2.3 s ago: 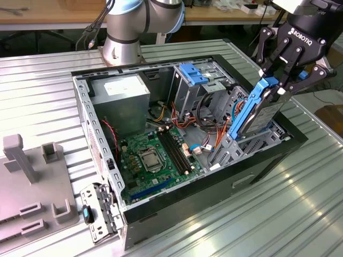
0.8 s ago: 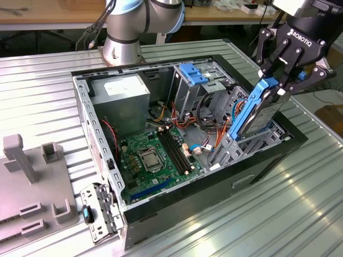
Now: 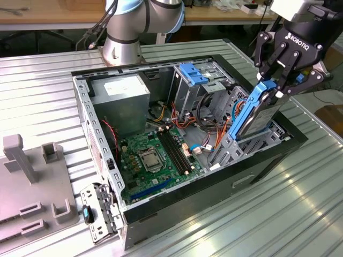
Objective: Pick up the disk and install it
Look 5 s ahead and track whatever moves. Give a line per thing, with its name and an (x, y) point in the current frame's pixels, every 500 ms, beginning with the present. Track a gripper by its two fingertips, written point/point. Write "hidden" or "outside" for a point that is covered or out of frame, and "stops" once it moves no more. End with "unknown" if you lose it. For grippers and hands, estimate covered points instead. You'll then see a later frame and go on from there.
hard disk in blue caddy: (263, 110) (261, 112) (260, 114) (259, 115) (258, 116) (257, 117) (255, 120) (254, 122) (253, 123) (253, 124) (251, 126)
gripper: (261, 91)/(270, 101) (259, 93)/(269, 102) (258, 95)/(268, 104) (257, 97)/(267, 106) (256, 98)/(265, 108) (255, 100)/(264, 109) (253, 103)/(262, 112) (252, 104)/(261, 114) (251, 106)/(260, 115) (250, 107)/(259, 117) (249, 109)/(257, 118)

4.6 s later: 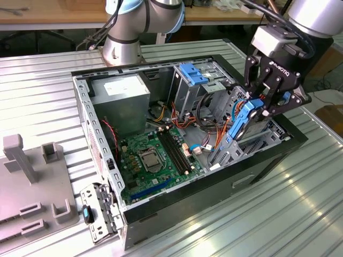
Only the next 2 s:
hard disk in blue caddy: (252, 125) (251, 127) (250, 128) (249, 129) (248, 131)
gripper: (250, 108)/(258, 117) (249, 109)/(257, 118) (247, 111)/(256, 121) (246, 113)/(255, 122) (245, 115)/(253, 124)

